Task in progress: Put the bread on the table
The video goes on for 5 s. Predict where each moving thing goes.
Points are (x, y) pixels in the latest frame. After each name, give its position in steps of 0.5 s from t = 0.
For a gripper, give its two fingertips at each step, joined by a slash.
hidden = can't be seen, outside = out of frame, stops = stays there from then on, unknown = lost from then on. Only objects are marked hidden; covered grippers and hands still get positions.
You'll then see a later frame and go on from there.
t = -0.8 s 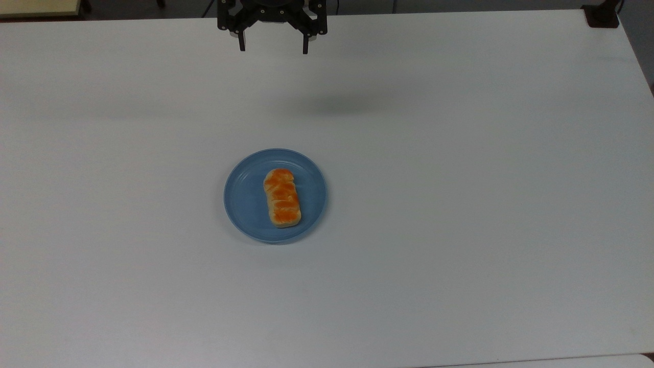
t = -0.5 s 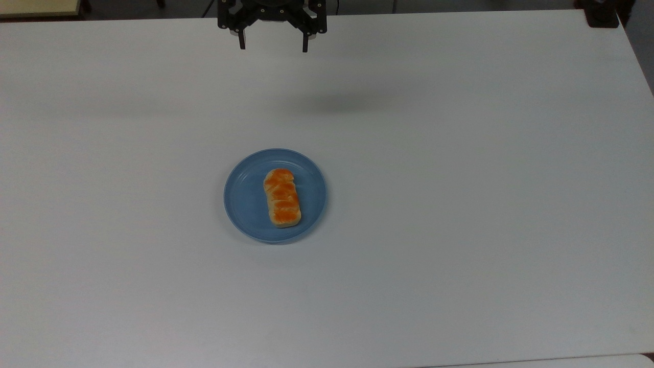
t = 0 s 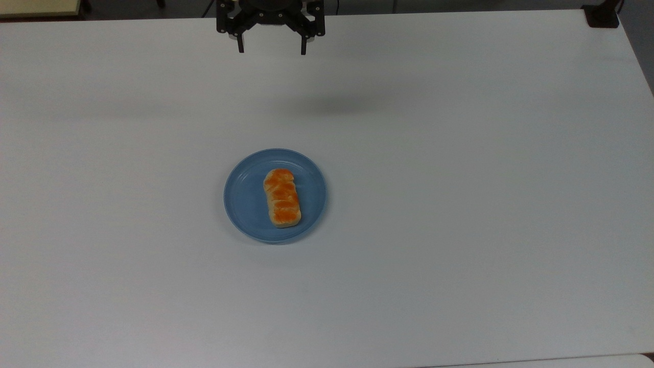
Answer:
golden bread roll: (283, 198) (283, 198) (283, 198) (283, 198) (282, 199) (281, 196) (280, 159) (283, 104) (289, 109) stops
gripper: (245, 47)/(300, 49) (231, 112)/(283, 110) (240, 173)/(285, 171) (247, 184)/(293, 181) (260, 195)/(297, 192) (272, 197)/(289, 196) (270, 161)/(287, 159) (279, 96)/(296, 94) (276, 109)/(299, 108) (266, 112)/(307, 110) (266, 78)/(315, 80)

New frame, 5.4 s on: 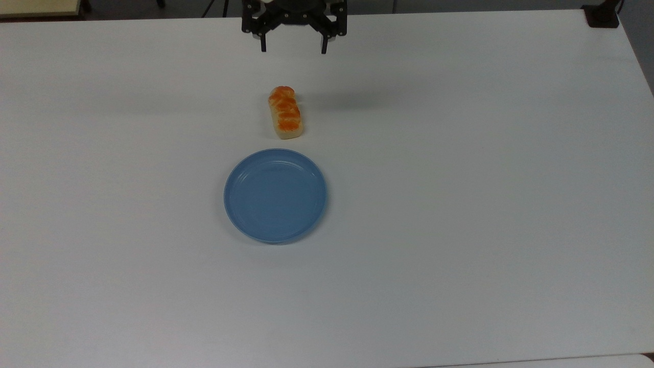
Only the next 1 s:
gripper: (266, 47)/(320, 49) (258, 37)/(313, 41) (257, 37)/(312, 41)

